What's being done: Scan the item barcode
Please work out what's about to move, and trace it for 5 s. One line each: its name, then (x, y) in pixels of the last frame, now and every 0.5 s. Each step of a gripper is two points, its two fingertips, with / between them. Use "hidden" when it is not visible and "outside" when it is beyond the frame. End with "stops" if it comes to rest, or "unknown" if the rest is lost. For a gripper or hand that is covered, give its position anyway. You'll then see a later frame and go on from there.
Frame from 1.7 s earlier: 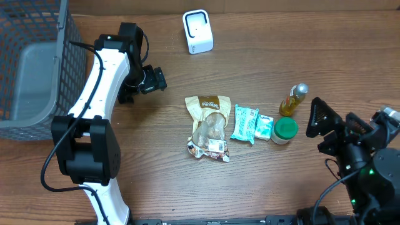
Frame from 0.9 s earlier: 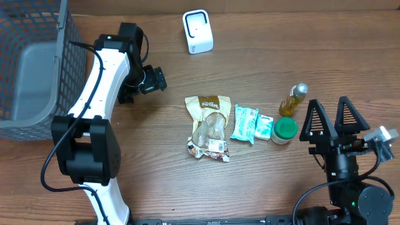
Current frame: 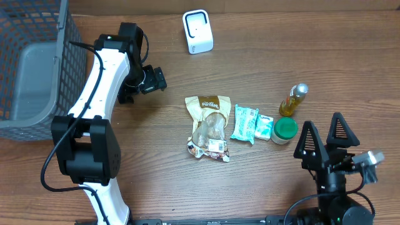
robot's left gripper: (134, 101)/(162, 89) (134, 101)/(162, 89) (134, 101)/(162, 89) (134, 101)/(162, 89) (134, 101)/(162, 89) (134, 101)/(162, 89) (134, 101)/(162, 89) (134, 101)/(162, 89) (120, 84)/(152, 70) (115, 101)/(147, 88) (119, 139)/(148, 127)
robot's right gripper: (310, 122)/(335, 114) (303, 126)/(331, 116) (282, 124)/(309, 121) (279, 126)/(308, 125) stops

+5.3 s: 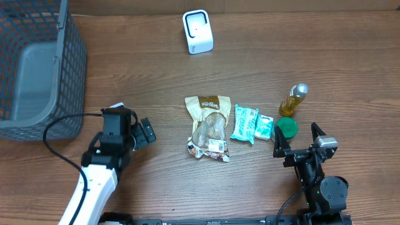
robot's left gripper: (120, 138)/(147, 126) (125, 118)/(155, 116) (127, 117)/(156, 116) (126, 117)/(155, 117) (124, 123)/(154, 124) (119, 134)/(149, 133) (110, 132)/(143, 132) stops

